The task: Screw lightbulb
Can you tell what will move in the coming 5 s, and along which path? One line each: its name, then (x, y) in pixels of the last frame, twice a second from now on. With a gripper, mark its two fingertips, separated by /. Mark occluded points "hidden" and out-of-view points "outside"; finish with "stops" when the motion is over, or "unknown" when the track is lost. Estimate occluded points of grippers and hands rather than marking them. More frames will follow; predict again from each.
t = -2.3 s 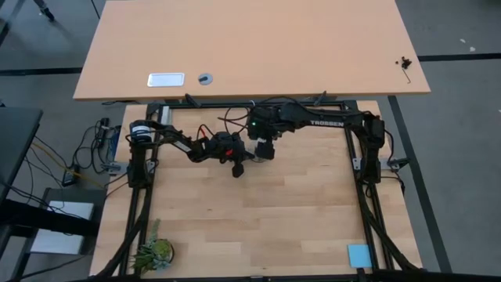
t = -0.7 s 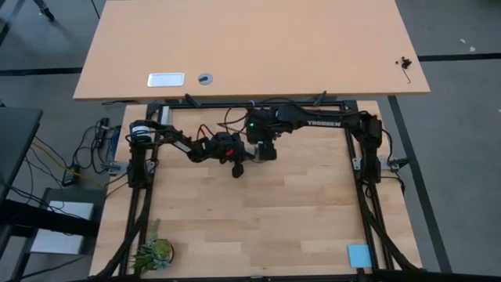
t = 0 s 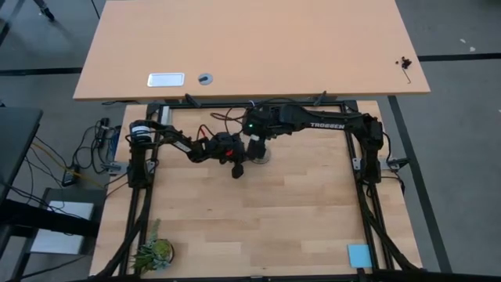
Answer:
robot's right gripper: (252, 143)/(257, 128) (252, 142)/(265, 132) (256, 144)/(265, 135) (261, 147)/(259, 135) (255, 139)/(263, 126) (256, 143)/(267, 134) (259, 145)/(259, 135) (256, 142)/(259, 128) (255, 144)/(266, 131) (256, 146)/(265, 135) (261, 148)/(259, 136)

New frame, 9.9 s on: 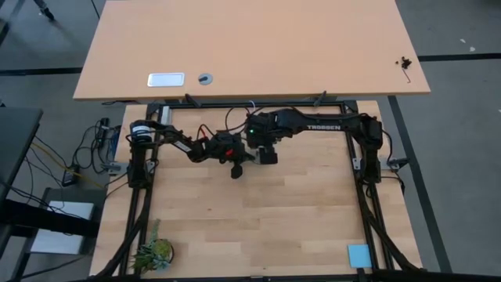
robot's left gripper: (254, 159)/(254, 159) (252, 160)/(252, 160) (252, 161)/(252, 161) (252, 161)/(252, 161) (252, 160)/(252, 160) (251, 158)/(251, 158) (248, 158)/(248, 158) (246, 153)/(246, 154) (237, 148)/(237, 149) stops
robot's right gripper: (261, 150)/(261, 138) (259, 149)/(259, 135) (266, 155)/(266, 144) (281, 164)/(283, 152) (275, 167)/(276, 152) (271, 168)/(270, 154) (268, 167)/(268, 167) (268, 164)/(268, 163) (269, 153)/(269, 153) (279, 149)/(279, 149) (294, 146)/(294, 145)

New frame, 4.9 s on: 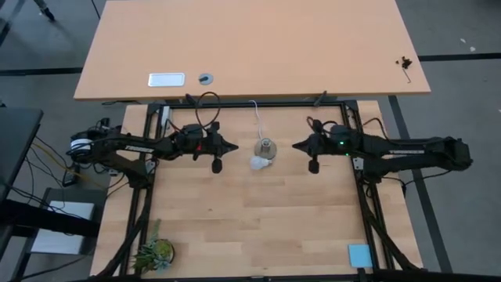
robot's left gripper: (237, 147)/(238, 148) (238, 147)/(238, 147) (238, 147)/(238, 148) (238, 148)/(238, 148) (242, 143)/(242, 143) (241, 143)/(241, 143) (241, 143)/(241, 143) (241, 143)/(241, 143) (241, 144)/(241, 144) (230, 147)/(230, 147) (211, 147)/(211, 147)
robot's right gripper: (291, 146)/(291, 146) (303, 146)/(303, 146) (308, 149)/(308, 149) (310, 148)/(310, 148) (312, 149)/(312, 149) (313, 146)/(313, 146) (313, 141)/(314, 141) (311, 147)/(311, 147) stops

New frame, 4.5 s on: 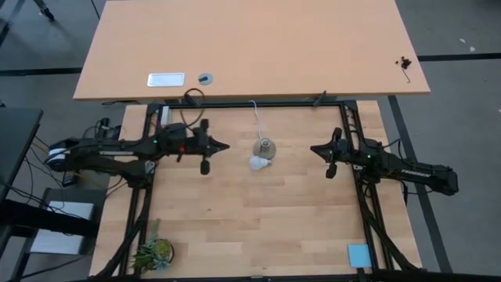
robot's left gripper: (230, 147)/(230, 147) (211, 147)/(211, 147) (202, 148)/(202, 148) (197, 152)/(197, 152) (198, 161)/(198, 161) stops

